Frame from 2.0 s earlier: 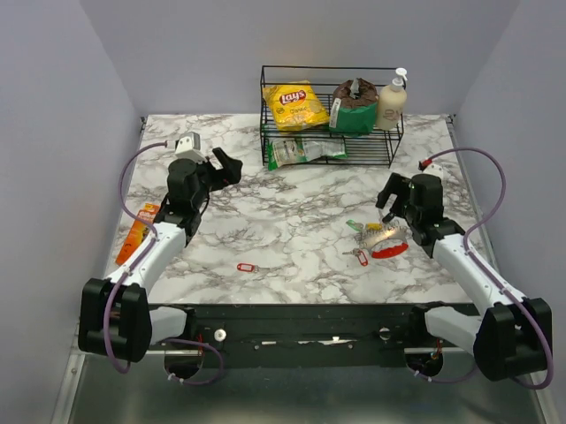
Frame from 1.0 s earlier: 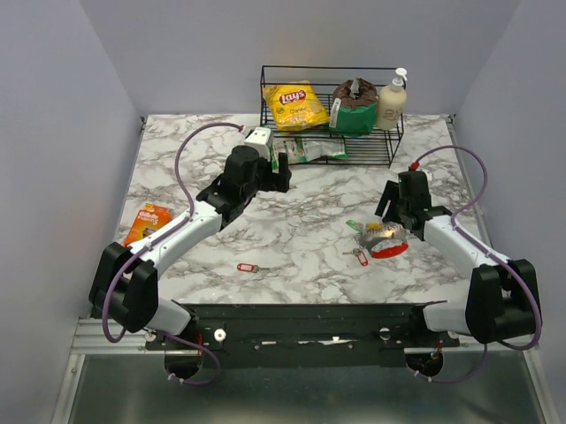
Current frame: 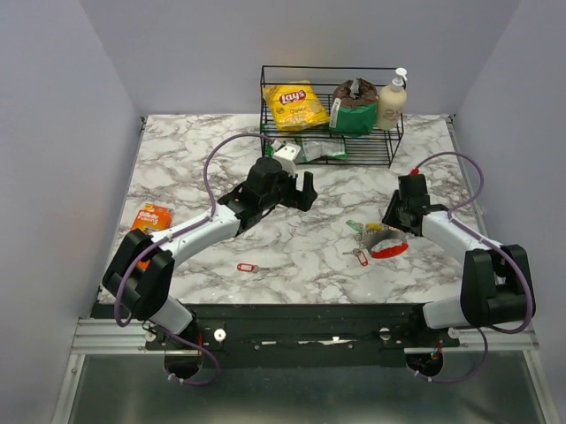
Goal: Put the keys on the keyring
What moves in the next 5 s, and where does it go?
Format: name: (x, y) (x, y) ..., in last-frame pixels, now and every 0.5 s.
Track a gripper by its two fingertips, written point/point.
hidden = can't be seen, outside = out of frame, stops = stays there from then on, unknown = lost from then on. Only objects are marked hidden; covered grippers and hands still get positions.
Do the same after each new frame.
metal keyring holder with red handle and tagged keys: (383, 241) (383, 241) (383, 241) (383, 241) (384, 240) (380, 234) (356, 228) (327, 220) (321, 224) stops
robot's left gripper: (291, 184)/(315, 194) (291, 185)/(315, 195) (292, 185)/(315, 195) (291, 185)/(315, 195) (287, 185)/(312, 195) (282, 185)/(307, 193) (273, 183)/(300, 191) (265, 187)/(292, 194) (265, 188)/(291, 195) (276, 194)/(300, 201) (296, 205)/(312, 212)
robot's right gripper: (387, 220)/(398, 224) (396, 213)/(405, 217) (396, 212)/(404, 216) (395, 217)/(402, 220) (398, 221)/(398, 221) (392, 211)/(392, 211) (343, 203)/(343, 203) (306, 200)/(306, 200) (291, 205)/(307, 202) (301, 201)/(318, 198) (315, 210)/(331, 209)

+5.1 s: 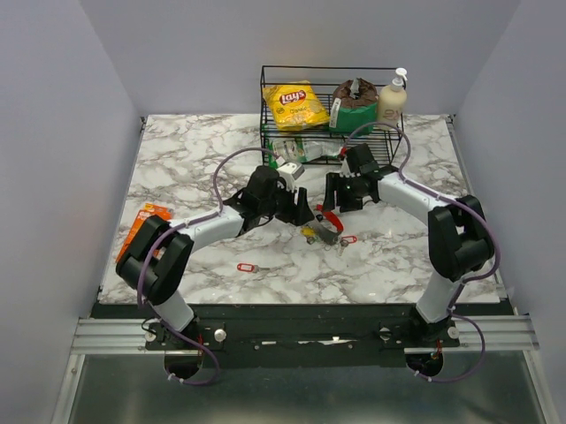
metal keyring holder with red handle and tagged keys: (324, 225) (325, 225) (325, 225) (325, 225) (325, 225) (324, 224) (321, 225) (320, 223) (319, 222) (316, 222) (311, 224)
robot's left gripper: (300, 210)/(313, 216) (309, 224)/(319, 229) (311, 224)/(317, 227) (312, 226)/(317, 228) (313, 228)/(314, 229) (312, 227)/(312, 227) (314, 220)/(314, 220) (314, 214)/(314, 214) (319, 213)/(319, 213) (318, 208)/(318, 208) (309, 218)/(309, 218)
robot's right gripper: (323, 210)/(339, 211) (332, 208)/(348, 210) (332, 208)/(348, 210) (332, 208)/(348, 210) (332, 205)/(348, 206) (330, 202)/(347, 202) (327, 203)/(343, 197) (325, 206)/(333, 197) (325, 209)/(327, 198) (325, 214)/(329, 206) (325, 218)/(328, 208)

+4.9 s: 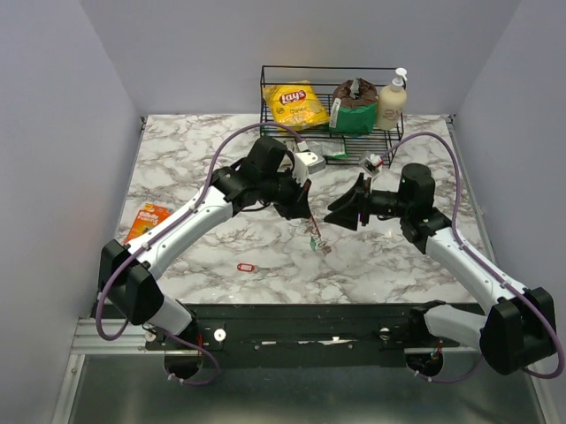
robot's left gripper: (311, 215)/(311, 215) (313, 219)/(313, 219) (315, 227)/(315, 227) (317, 228)/(317, 228) (311, 213)/(319, 227) (301, 194)/(310, 208) (302, 189)/(304, 200) (308, 196)/(308, 203) (313, 202)/(313, 208) (318, 205)/(318, 206) (317, 206)/(317, 206)
robot's right gripper: (325, 217)/(328, 207) (319, 224)/(321, 214) (318, 227)/(319, 218) (317, 228)/(317, 228) (317, 226)/(317, 226) (318, 216)/(318, 216) (320, 211)/(320, 211) (320, 206)/(320, 206) stops

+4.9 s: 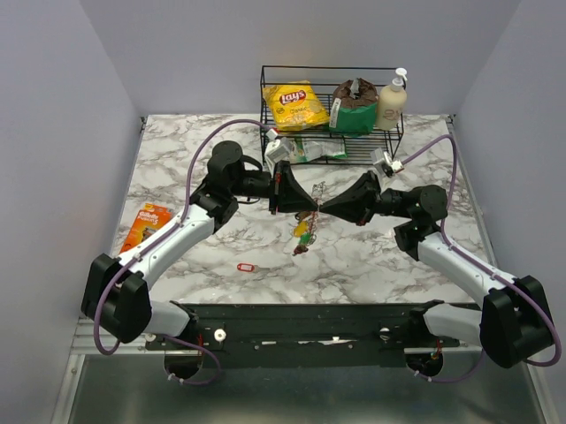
metal keyring holder with red handle and tagged keys: (310, 220) (309, 216) (305, 214) (302, 217) (296, 218) (295, 220) (299, 226) (302, 230) stops
robot's left gripper: (318, 206)/(318, 206) (313, 205)/(313, 205) (305, 202)/(305, 202) (295, 213)/(295, 213) (292, 208)/(292, 208) (290, 214)/(290, 214) (293, 216)/(293, 216) (300, 224)/(300, 224) (299, 226)/(299, 226) (299, 227)/(299, 227) (303, 222)/(303, 222)
robot's right gripper: (320, 206)/(320, 206) (320, 214)/(319, 194) (321, 211)/(323, 190) (313, 210)/(315, 195) (305, 214)/(309, 200) (303, 218)/(308, 204) (303, 226)/(303, 214) (304, 226)/(302, 215) (303, 225)/(302, 214) (302, 223)/(301, 213) (303, 228)/(302, 217)

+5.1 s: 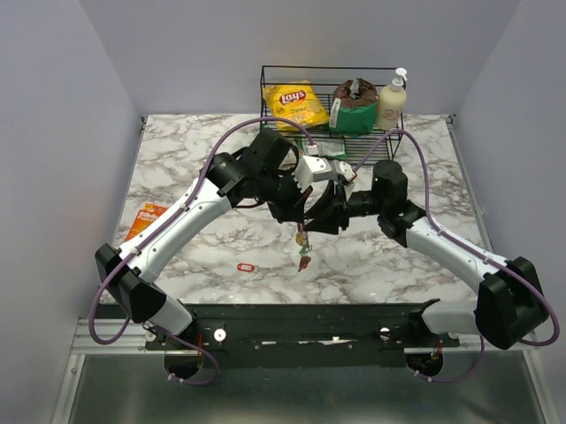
metal keyring holder with red handle and tagged keys: (302, 231) (305, 230) (305, 232) (305, 234) (304, 235) (304, 228) (307, 213) (311, 214) (316, 214) (320, 215) (322, 219)
robot's left gripper: (304, 220)/(304, 220) (305, 219)/(305, 219) (304, 221)/(304, 221) (303, 223)/(303, 223) (303, 223)/(303, 223) (299, 211)/(303, 220) (285, 180)/(296, 194) (300, 186)/(302, 202) (308, 191)/(308, 204) (312, 195)/(312, 200) (313, 197)/(313, 197)
robot's right gripper: (303, 228)/(302, 218) (304, 227)/(303, 216) (304, 225)/(304, 215) (304, 224)/(304, 215) (304, 219)/(304, 219) (303, 217)/(303, 217) (309, 201)/(309, 201) (313, 198)/(313, 198) stops

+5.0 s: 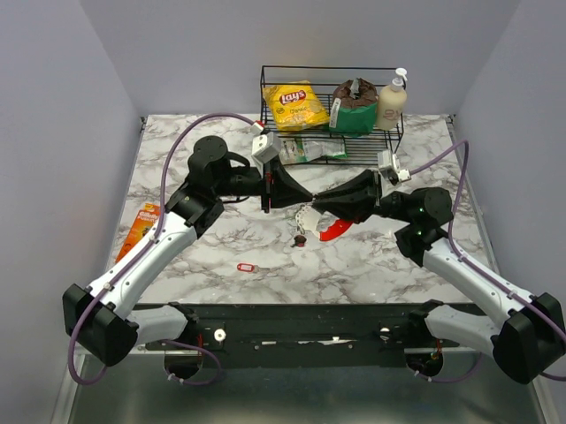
metal keyring holder with red handle and tagged keys: (322, 219) (314, 220) (305, 222) (300, 222) (303, 222) (305, 225) (303, 226) stops
robot's left gripper: (313, 197)/(313, 197) (308, 199)/(308, 199) (299, 209)/(299, 209) (300, 212)/(300, 212) (302, 214)/(302, 214) (302, 214)/(302, 214) (301, 213)/(301, 213) (287, 183)/(299, 199) (288, 199)/(295, 213) (294, 217)/(297, 230) (297, 213)/(300, 227)
robot's right gripper: (314, 201)/(315, 194) (315, 206)/(320, 180) (310, 213)/(311, 193) (306, 215)/(306, 203) (302, 211)/(302, 211) (302, 215)/(301, 210) (302, 213)/(302, 213) stops

